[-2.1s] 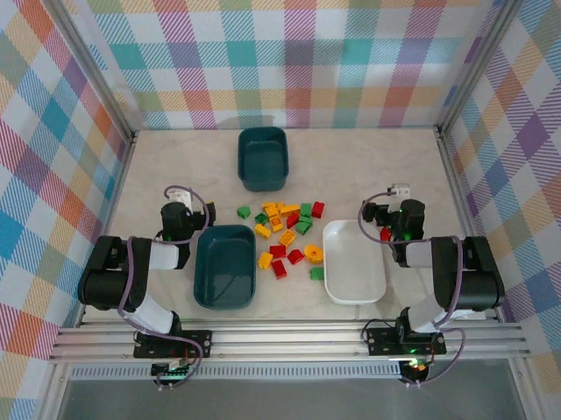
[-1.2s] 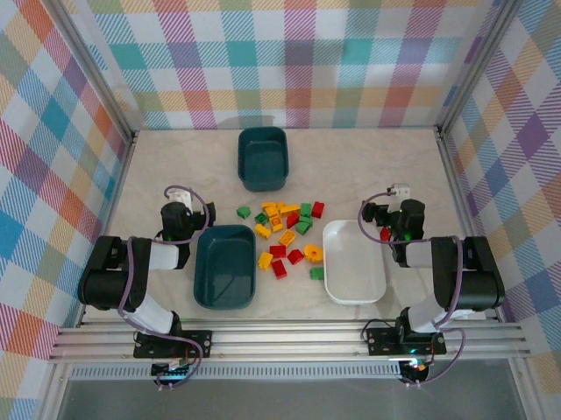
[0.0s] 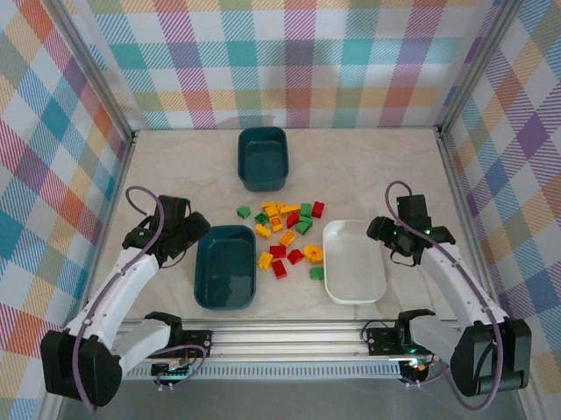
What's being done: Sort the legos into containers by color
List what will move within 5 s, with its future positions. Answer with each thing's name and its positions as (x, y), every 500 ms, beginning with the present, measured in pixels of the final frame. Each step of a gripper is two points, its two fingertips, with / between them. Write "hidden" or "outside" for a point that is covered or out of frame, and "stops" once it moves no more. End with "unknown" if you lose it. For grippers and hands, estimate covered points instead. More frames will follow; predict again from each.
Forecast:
dark teal container: (225, 267) (223, 267) (219, 243) (214, 202) (209, 161) (211, 153) (217, 165) (228, 164) stops
dark teal container: (263, 159) (263, 159) (263, 159) (263, 159) (263, 159) (265, 159) (269, 158) (281, 159) stops
white container: (354, 262) (348, 261) (342, 239) (338, 203) (335, 167) (334, 157) (333, 164) stops
small red lego brick: hidden hidden hidden hidden (385, 234) (385, 234) (385, 234) (385, 234) (385, 234) (385, 234) (372, 284)
green lego brick: (317, 273) (312, 272) (306, 272) (302, 271) (299, 270) stops
robot's left gripper: (181, 242)/(201, 226) (187, 273)/(205, 262) (185, 267)/(189, 265) (185, 246)/(185, 246) (183, 157)/(183, 157) (171, 159)/(171, 159) (195, 158)/(195, 158) (207, 157)/(207, 157) (205, 160)/(215, 157) (183, 153)/(211, 142) (212, 244)/(234, 228)
robot's right gripper: (374, 230)/(393, 240) (365, 253)/(376, 259) (367, 257)/(369, 257) (368, 245)/(369, 246) (355, 162)/(356, 162) (350, 152)/(352, 152) (355, 160)/(356, 160) (356, 158)/(358, 158) (349, 156)/(357, 158) (360, 160)/(380, 166) (373, 221)/(392, 231)

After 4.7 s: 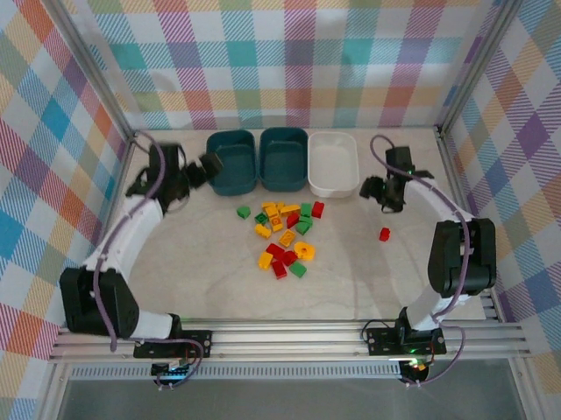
small red lego brick: (385, 234) (363, 317) (282, 324) (280, 324) (283, 325) (285, 325) hidden (331, 170) stops
robot's left gripper: (194, 183)/(217, 166) (207, 239)/(229, 223) (215, 252)/(238, 237) (213, 252)/(237, 237) (208, 251)/(232, 236) (207, 251)/(232, 236) (211, 253)/(235, 238) (220, 252)/(243, 238) (240, 244)/(261, 240) (252, 253)/(271, 257) (253, 251)/(270, 254)
robot's right gripper: (367, 193)/(387, 202) (376, 226)/(395, 235) (372, 222)/(391, 231) (296, 312)/(319, 302) (267, 321)/(285, 310) (277, 322)/(286, 317) (283, 258)/(292, 254) (331, 159)/(339, 161) (328, 167)/(346, 169) (334, 217)/(352, 219) (333, 214)/(351, 216)

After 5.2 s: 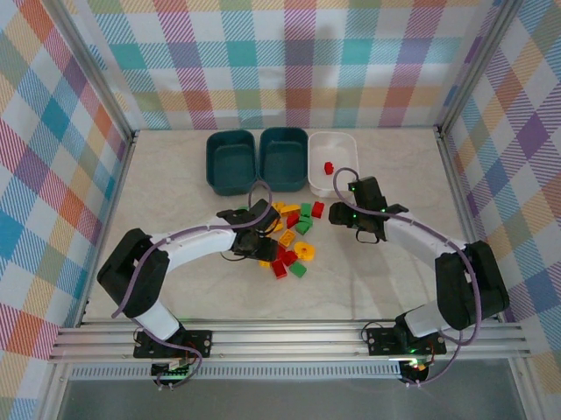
yellow lego brick: (265, 260) (263, 257) (262, 254) (262, 244) (268, 205) (272, 175) stops
green lego brick: (244, 212) hidden hidden hidden hidden (244, 212) (243, 213) (243, 213) (240, 203) (237, 191) (233, 178)
robot's left gripper: (250, 250)/(270, 254) (250, 247)/(274, 252) (253, 253)/(267, 256) (261, 237)/(270, 239) (280, 165)/(289, 165) (261, 168)/(287, 167) (233, 208)/(256, 196) (235, 216)/(247, 207) (237, 206)/(243, 202) (216, 150)/(222, 146) (222, 172)/(245, 160)
robot's right gripper: (334, 214)/(351, 216) (338, 215)/(356, 218) (338, 213)/(356, 217) (339, 213)/(358, 217) (346, 212)/(365, 217) (345, 211)/(364, 216) (343, 213)/(362, 219) (343, 212)/(363, 217) (343, 212)/(362, 217) (343, 211)/(362, 217) (332, 218)/(350, 221)

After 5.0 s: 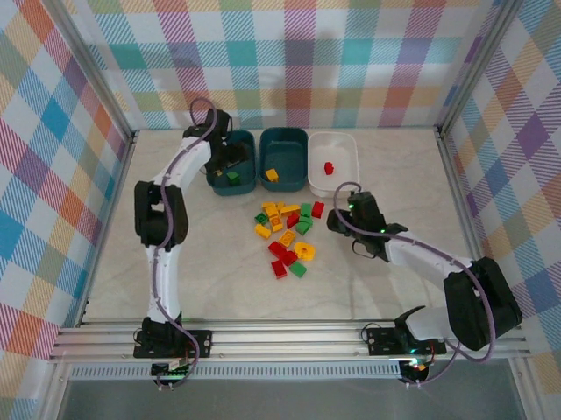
red lego brick: (277, 249) (277, 249) (260, 249) (246, 256) hidden (245, 260) (245, 260) hidden hidden (339, 179) (342, 180)
red lego brick: (289, 258) (289, 258) hidden hidden (291, 271) stops
robot's left gripper: (222, 172)/(245, 160) (193, 232)/(219, 216) (192, 254)/(217, 235) (193, 255)/(217, 237) (176, 261)/(197, 237) (172, 261)/(192, 237) (174, 263)/(195, 239) (178, 262)/(199, 238) (203, 250)/(225, 230) (240, 234)/(266, 224) (245, 219)/(271, 210)
robot's right gripper: (333, 217)/(351, 221) (283, 240)/(302, 234) (267, 265)/(285, 256) (269, 270)/(287, 260) (234, 257)/(255, 248) (226, 257)/(245, 251) (231, 255)/(245, 250) (243, 254)/(251, 250) (308, 167)/(316, 168) (333, 158)/(347, 163) (337, 176)/(352, 182)

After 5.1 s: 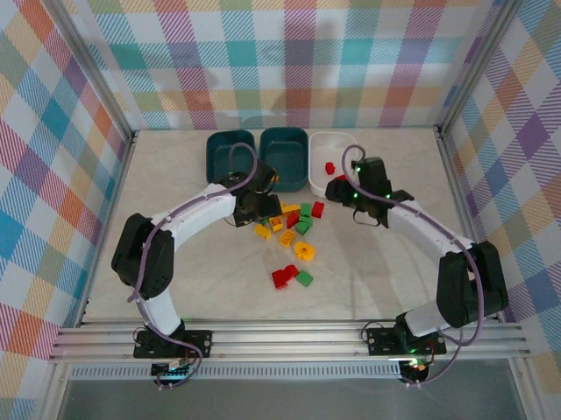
yellow lego brick: (262, 231) (262, 231) (264, 232) (263, 233) (260, 238) (270, 210) (289, 161) (297, 173) stops
robot's left gripper: (249, 219)/(273, 213) (244, 235)/(267, 221) (249, 238)/(266, 222) (251, 237)/(261, 227) (254, 237)/(259, 232) (255, 203)/(261, 199) (286, 157)/(293, 153) (282, 172)/(308, 165) (238, 225)/(258, 220) (245, 220)/(264, 215) (249, 216)/(268, 211)
robot's right gripper: (331, 189)/(347, 194) (339, 218)/(356, 222) (344, 210)/(361, 215) (344, 211)/(361, 215) (343, 211)/(360, 216) (343, 214)/(360, 218) (338, 213)/(356, 217) (335, 214)/(353, 218) (351, 213)/(370, 221) stops

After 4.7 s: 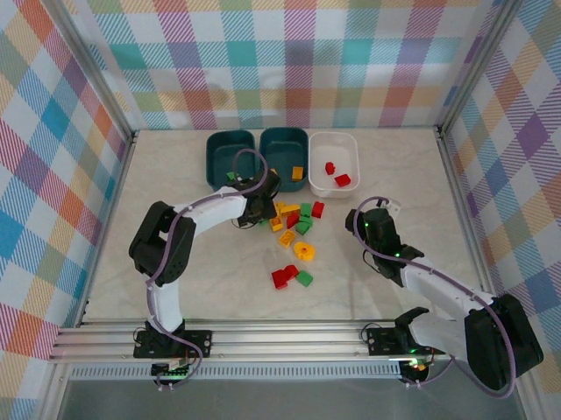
green lego brick: (261, 219) (261, 220) hidden hidden hidden (234, 173) stops
robot's left gripper: (247, 218)/(266, 212) (248, 220)/(266, 215) (243, 224)/(258, 218) (237, 219)/(245, 215) (233, 184)/(241, 181) (230, 165)/(237, 161) (226, 173)/(233, 169) (222, 180)/(237, 174) (210, 173)/(237, 158) (216, 223)/(241, 206) (214, 222)/(238, 204)
robot's right gripper: (355, 214)/(374, 222) (353, 214)/(373, 223) (350, 217)/(370, 225) (349, 218)/(369, 226) (349, 217)/(368, 225) (349, 216)/(369, 224) (348, 216)/(368, 224) (345, 219)/(365, 226) (305, 226)/(326, 224) (293, 263)/(312, 253) (280, 262)/(295, 252)

